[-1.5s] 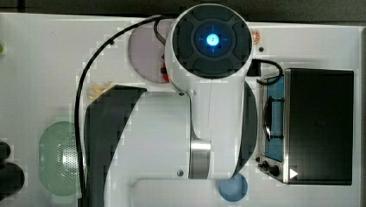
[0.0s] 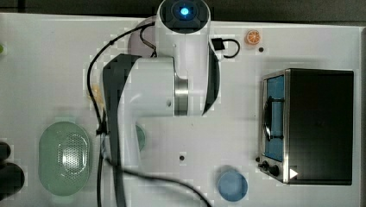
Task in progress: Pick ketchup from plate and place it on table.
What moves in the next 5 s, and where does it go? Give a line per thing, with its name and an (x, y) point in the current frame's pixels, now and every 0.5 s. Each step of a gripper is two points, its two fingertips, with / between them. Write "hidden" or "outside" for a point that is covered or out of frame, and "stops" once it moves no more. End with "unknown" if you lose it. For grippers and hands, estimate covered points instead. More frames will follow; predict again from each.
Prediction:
red ketchup bottle: hidden hidden hidden (174, 47) (174, 47) (175, 45) (176, 33) hidden (203, 78) (202, 103) (198, 112)
gripper: (191, 88)/(164, 72) (190, 66)/(163, 60) (189, 67)/(164, 63) (187, 67)/(164, 65) (184, 65)/(165, 63) (183, 63)/(166, 61) (184, 53)/(165, 50) (192, 58)/(170, 52) (207, 105)/(186, 97) (205, 121)/(187, 113) (205, 129)/(182, 120)

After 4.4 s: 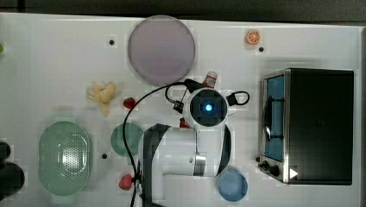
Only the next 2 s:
red ketchup bottle: (203, 100) (198, 112) hidden hidden hidden
gripper: (206, 119)/(188, 111) (205, 129)/(183, 119) (207, 117)/(183, 104) (214, 103)/(185, 83) (217, 109)/(187, 82)

